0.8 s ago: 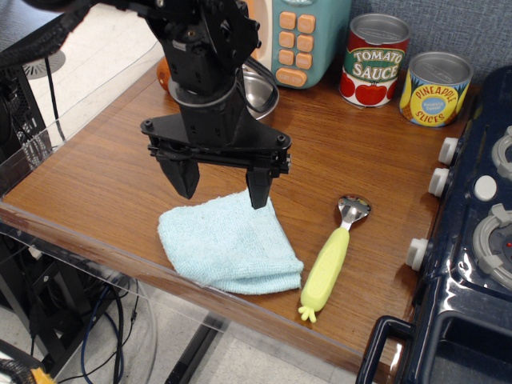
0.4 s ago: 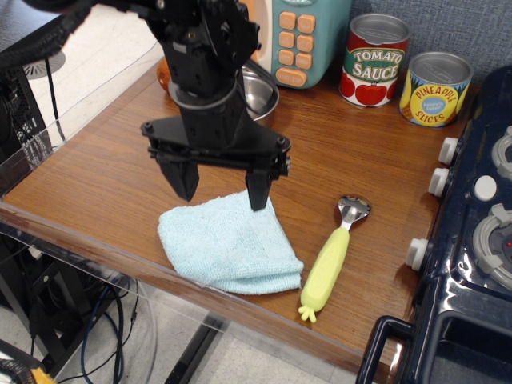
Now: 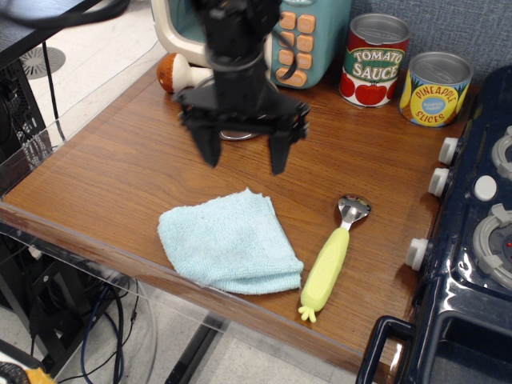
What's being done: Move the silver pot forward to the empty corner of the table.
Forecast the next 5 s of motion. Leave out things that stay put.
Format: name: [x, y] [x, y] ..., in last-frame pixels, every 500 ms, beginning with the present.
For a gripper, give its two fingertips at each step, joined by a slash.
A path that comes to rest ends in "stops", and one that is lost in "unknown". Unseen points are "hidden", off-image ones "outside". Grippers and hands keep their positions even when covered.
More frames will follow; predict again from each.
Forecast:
silver pot: [234, 105] [234, 105] [234, 105] [234, 105] [233, 108] [227, 106] [198, 83] [97, 126] [61, 161] [55, 178] [57, 181]
black robot gripper: [213, 166]/[278, 174] [255, 110]/[311, 119] [267, 98]/[318, 108] [255, 118]/[298, 129] [263, 126]/[286, 132] [265, 127]/[273, 129] [242, 100]/[251, 102] [147, 139]/[157, 141] [111, 170]/[121, 173] [104, 187]/[112, 189] [98, 192]/[118, 195]

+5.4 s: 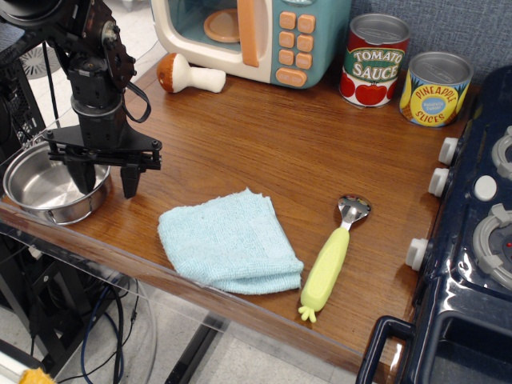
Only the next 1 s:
black robot gripper: [86, 194]/[130, 198] [72, 156]/[132, 161] [62, 139]/[127, 143]

